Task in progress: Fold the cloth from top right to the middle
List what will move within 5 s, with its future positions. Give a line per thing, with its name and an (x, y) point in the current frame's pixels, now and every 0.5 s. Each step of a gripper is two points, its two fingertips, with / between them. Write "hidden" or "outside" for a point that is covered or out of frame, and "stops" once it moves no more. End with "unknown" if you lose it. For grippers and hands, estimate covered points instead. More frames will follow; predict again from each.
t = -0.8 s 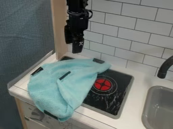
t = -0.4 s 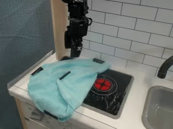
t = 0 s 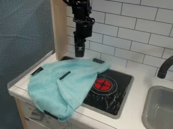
light blue cloth: (64, 85) (64, 85) (64, 85) (64, 85) (65, 85) (65, 84) (66, 82) (67, 81) (63, 84) (61, 88) (58, 88)
black robot gripper: (79, 57)/(77, 48) (86, 61)/(87, 53) (92, 66)/(98, 57) (96, 69)/(102, 63) (97, 69)/(102, 64) (98, 66)/(100, 63) (96, 57)/(98, 55) (92, 49)/(94, 47) (78, 62)/(80, 60) (68, 84)/(71, 81) (64, 90)/(67, 87)

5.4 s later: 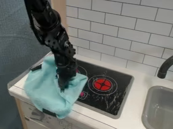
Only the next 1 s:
black robot gripper: (62, 91)/(65, 88) (63, 80)/(65, 75) (64, 69)/(66, 63)

